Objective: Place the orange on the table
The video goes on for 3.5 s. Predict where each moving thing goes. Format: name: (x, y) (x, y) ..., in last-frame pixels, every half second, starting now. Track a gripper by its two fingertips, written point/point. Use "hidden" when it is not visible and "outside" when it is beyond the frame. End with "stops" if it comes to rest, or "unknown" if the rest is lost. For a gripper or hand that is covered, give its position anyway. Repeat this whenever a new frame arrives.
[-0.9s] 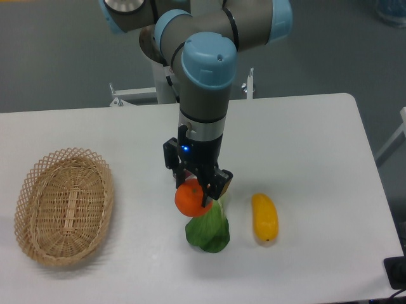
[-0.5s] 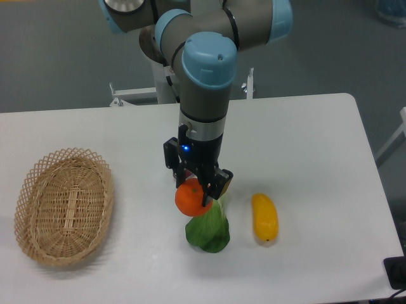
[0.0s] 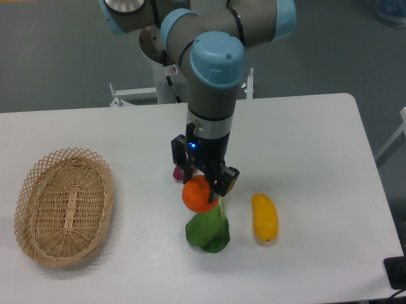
orange: (200, 194) (225, 172) (253, 156) (248, 156) (245, 160) (244, 164) stops
gripper: (208, 201)/(185, 184) (233, 178)/(215, 161) (262, 162)/(246, 145) (256, 162)/(241, 145) (255, 165)/(239, 149) (253, 169)/(235, 154) (257, 171)/(234, 150) (270, 177)/(245, 155)

